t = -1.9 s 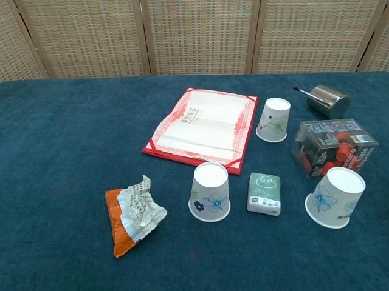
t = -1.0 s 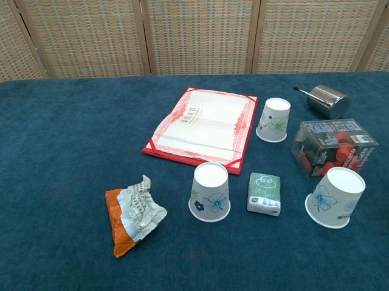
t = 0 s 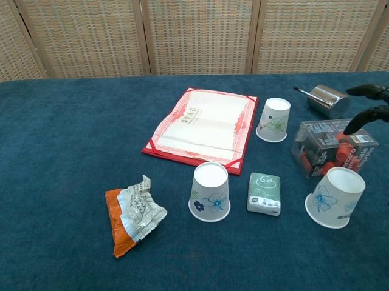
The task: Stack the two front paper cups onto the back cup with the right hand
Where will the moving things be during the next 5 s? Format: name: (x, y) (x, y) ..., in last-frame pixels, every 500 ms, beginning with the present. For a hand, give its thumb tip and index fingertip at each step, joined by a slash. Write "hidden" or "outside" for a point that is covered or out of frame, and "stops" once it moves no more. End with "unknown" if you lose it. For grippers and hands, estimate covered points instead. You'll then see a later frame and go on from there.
paper cup with light blue flowers: (335, 198) (335, 198) (335, 198) (335, 198) (338, 201) (336, 181) (313, 138) (281, 113) (272, 95) (269, 89) (281, 91)
right robot hand: (388, 189)/(345, 133) (372, 196)/(332, 141) (365, 204)/(327, 152) (365, 206)/(329, 159) (363, 209)/(337, 168) (358, 189)/(336, 150) (335, 145)/(314, 106) (300, 118)/(282, 82) (287, 101)/(275, 68) (281, 93)/(271, 62) (294, 96)/(286, 66)

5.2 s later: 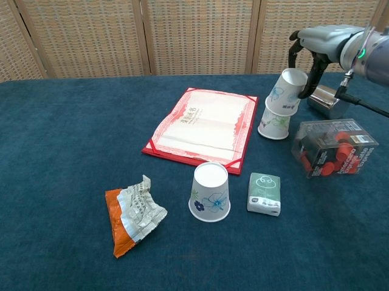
paper cup with light blue flowers: (286, 92) (276, 116) stops
paper cup with dark blue flower: (210, 192) (210, 192) (210, 192) (210, 192) (210, 192) (210, 192) (210, 192) (217, 157) (252, 75) (291, 68) (292, 85)
right robot hand: (300, 96)/(292, 68) (303, 101)/(287, 64) (287, 107)/(263, 62) (262, 169)/(230, 117) (236, 192)/(208, 141) (228, 205)/(202, 157) (220, 205)/(201, 164) (224, 168)/(210, 129) (259, 86)/(249, 46) (297, 76)/(292, 40) (297, 92)/(294, 59)

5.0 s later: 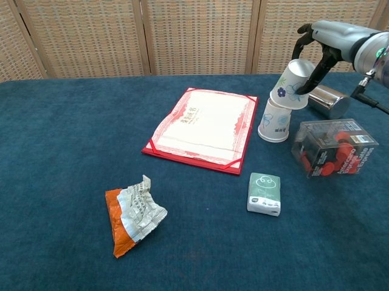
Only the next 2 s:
paper cup with dark blue flower: (292, 85) (289, 82) (285, 91) (279, 107) (277, 114)
right robot hand: (297, 92)/(294, 59) (293, 90)/(290, 56) (290, 96)/(285, 62) (292, 103)/(281, 59) (296, 104)/(282, 46)

